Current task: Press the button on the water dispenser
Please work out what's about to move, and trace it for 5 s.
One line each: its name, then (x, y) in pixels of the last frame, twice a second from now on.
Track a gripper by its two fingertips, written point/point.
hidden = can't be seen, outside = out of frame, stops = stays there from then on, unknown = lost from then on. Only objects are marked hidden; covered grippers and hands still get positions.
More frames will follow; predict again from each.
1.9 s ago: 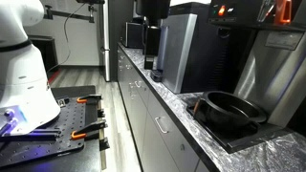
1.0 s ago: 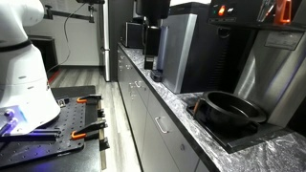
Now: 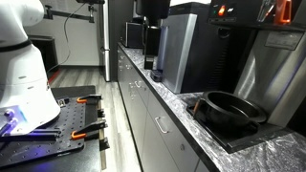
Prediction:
gripper: (149, 69)/(146, 56) (149, 69)/(146, 56) (149, 69)/(146, 56) (153, 64)/(148, 54) (154, 48)/(145, 42) (153, 30)/(142, 29) (153, 28)/(141, 27) (153, 26)/(140, 25) (149, 17)/(140, 18) (149, 14)/(148, 14) (155, 15)/(155, 15)

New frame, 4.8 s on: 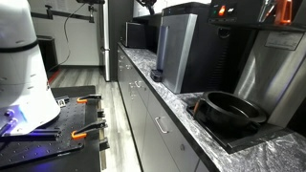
gripper: (153, 14)/(153, 14) (157, 14)/(157, 14) (159, 9)/(158, 9) (157, 10)/(157, 10) (158, 12)/(158, 12) (161, 12)/(160, 12) (162, 13)/(162, 13) (163, 13)/(163, 13) (163, 13)/(163, 13) (154, 15)/(154, 15) (146, 12)/(146, 12)

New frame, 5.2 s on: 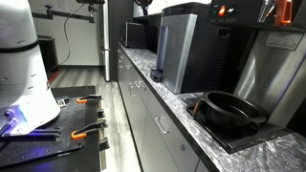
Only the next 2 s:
gripper: (146, 15)/(146, 15) (150, 26)/(150, 26) (149, 31)/(149, 31) (147, 34)/(145, 34) (144, 37)/(137, 36)

